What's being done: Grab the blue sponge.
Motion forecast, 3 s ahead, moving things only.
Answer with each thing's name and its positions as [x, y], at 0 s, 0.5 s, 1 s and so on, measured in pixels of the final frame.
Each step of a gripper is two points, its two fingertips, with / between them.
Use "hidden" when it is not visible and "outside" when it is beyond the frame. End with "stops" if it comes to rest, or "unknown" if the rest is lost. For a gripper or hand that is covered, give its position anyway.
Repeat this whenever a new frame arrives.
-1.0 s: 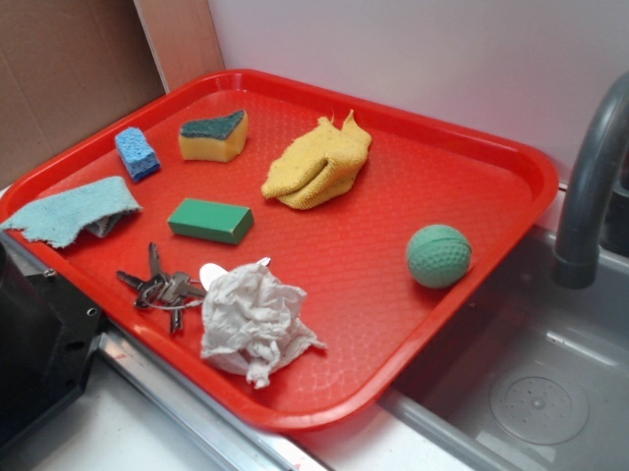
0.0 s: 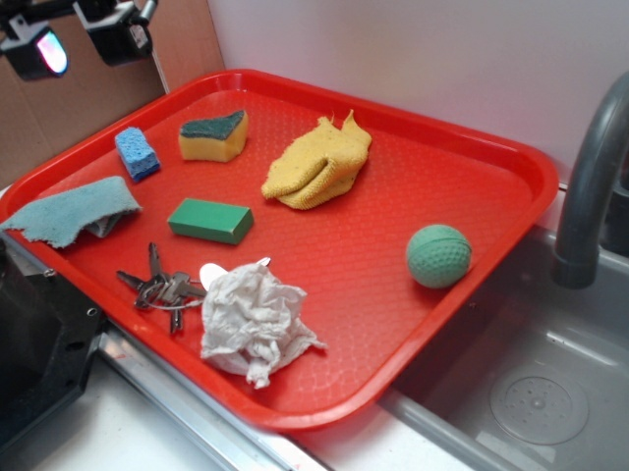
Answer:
blue sponge: [138, 154] [140, 153] [149, 150] [159, 146] hidden hidden hidden
yellow sponge with green scouring pad: [213, 136] [213, 137] [214, 137] [214, 138] [222, 147] [232, 158] [242, 169]
robot's right gripper: [66, 72]/[134, 60] [81, 132]/[147, 106] [125, 150]/[187, 135] [151, 157]/[199, 148] [159, 156]/[197, 149] [114, 111]/[155, 106] outside

